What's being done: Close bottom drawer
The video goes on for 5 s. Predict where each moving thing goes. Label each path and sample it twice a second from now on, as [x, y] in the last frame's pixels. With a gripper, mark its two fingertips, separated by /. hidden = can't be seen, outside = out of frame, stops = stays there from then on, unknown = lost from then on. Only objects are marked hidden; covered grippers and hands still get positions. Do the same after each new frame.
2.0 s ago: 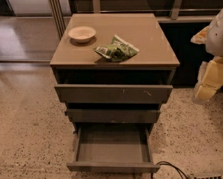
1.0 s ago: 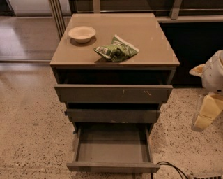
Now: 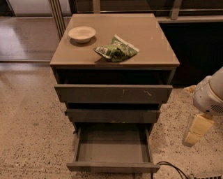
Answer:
robot gripper with yellow fingers: [184, 88]/[187, 145] [161, 103]/[162, 157] [143, 120]/[145, 172] [141, 120]/[141, 172] [134, 123]/[129, 170] [130, 131]/[121, 174] [128, 134]/[118, 176] [128, 138]/[116, 177] [128, 141]/[117, 178] [128, 142]/[118, 178] [126, 147]/[114, 178]

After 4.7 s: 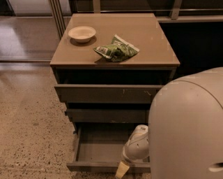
robot gripper with yellow fingers: [128, 142]/[118, 178] [125, 149]/[112, 178] [124, 152]/[109, 178] [123, 154]/[109, 178] [120, 159]/[110, 177] [116, 166]/[112, 173] [114, 169]/[113, 171] [114, 171]/[112, 173] [113, 172]/[111, 174] [113, 171]/[111, 173] [112, 167]/[110, 169]

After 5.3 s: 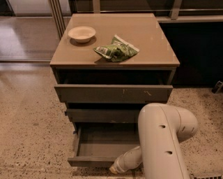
grey bottom drawer: [113, 144] [113, 141] [113, 141] [113, 137] [113, 136] [113, 132] [113, 132] [113, 131] [113, 131] [113, 127] [113, 125]
robot gripper with yellow fingers: [111, 167]/[110, 169] [109, 163]/[107, 166] [108, 160]/[107, 162] [109, 157]/[107, 160] [109, 155]/[107, 157] [109, 151]/[107, 153] [108, 150]/[106, 152] [108, 149]/[106, 151] [108, 148]/[106, 150] [109, 141]/[107, 143] [109, 138]/[108, 139]

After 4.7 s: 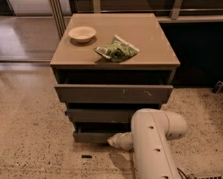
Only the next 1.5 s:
robot gripper with yellow fingers: [109, 139]/[107, 141] [109, 137]/[108, 139] [110, 135]/[108, 137] [110, 134]/[108, 136]

